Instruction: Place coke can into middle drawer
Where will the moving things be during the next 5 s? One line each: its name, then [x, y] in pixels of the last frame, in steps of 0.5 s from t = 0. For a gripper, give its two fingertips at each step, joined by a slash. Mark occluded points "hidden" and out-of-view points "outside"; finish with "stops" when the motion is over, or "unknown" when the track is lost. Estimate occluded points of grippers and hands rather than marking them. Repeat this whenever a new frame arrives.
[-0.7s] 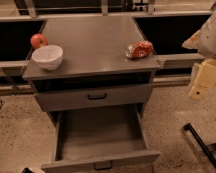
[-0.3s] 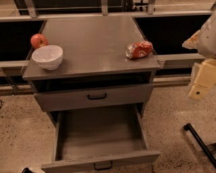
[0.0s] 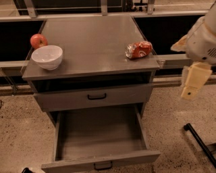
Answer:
red coke can: [139, 50] [139, 50] [139, 50] [139, 50] [139, 50] [139, 50] [139, 50] [139, 50] [139, 50] [143, 55] [144, 58]
robot gripper: [171, 49]/[185, 100] [150, 54]/[173, 102] [143, 53]/[167, 98] [141, 49]/[165, 92] [141, 37]/[163, 77] [136, 32]/[156, 67] [130, 34]/[149, 65] [127, 40]/[144, 66] [127, 46]/[141, 68] [128, 51]/[138, 65] [128, 52]/[136, 66]

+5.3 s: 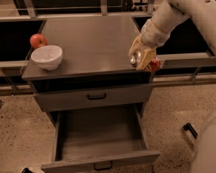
red coke can: [145, 62] [144, 71] [135, 80] [128, 93] [125, 103] [123, 114] [123, 120] [121, 127] [120, 134] [120, 135] [122, 139]
robot gripper: [130, 55]/[138, 69] [128, 61]/[135, 79] [121, 70]/[126, 88] [116, 83]/[121, 99] [114, 94]/[119, 110] [112, 105]/[117, 120] [112, 112]/[117, 126] [111, 120]/[115, 134] [110, 127]/[115, 141] [111, 128]/[115, 142] [111, 133]/[116, 146]

